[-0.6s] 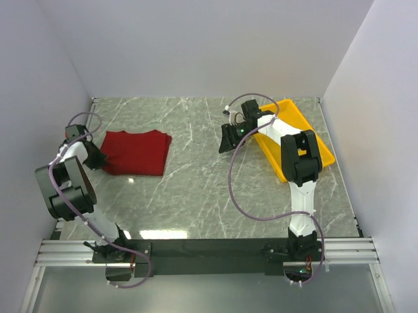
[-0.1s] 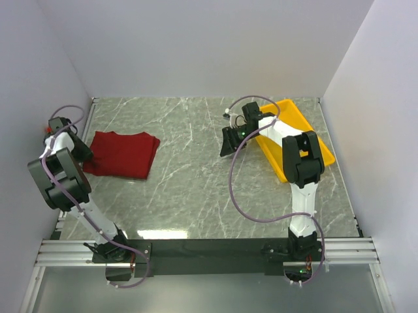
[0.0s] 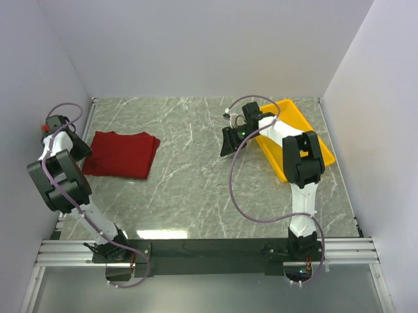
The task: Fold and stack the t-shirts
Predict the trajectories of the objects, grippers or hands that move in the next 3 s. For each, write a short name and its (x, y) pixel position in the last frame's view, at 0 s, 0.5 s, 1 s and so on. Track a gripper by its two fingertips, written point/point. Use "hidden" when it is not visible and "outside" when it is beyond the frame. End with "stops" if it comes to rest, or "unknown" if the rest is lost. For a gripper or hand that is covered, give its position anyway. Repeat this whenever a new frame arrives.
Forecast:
robot's left gripper: (78, 165)/(88, 157) (79, 152)/(92, 142) (115, 161)/(126, 153) (121, 160)/(134, 152) (105, 158)/(123, 146) (102, 159)/(121, 146) (101, 160)/(120, 147)
robot's right gripper: (221, 155)/(226, 154) (226, 153)/(231, 149) (238, 149)/(242, 142) (248, 142)/(256, 136) (281, 122)/(303, 120) (286, 129)/(309, 130) (285, 131)/(308, 133)

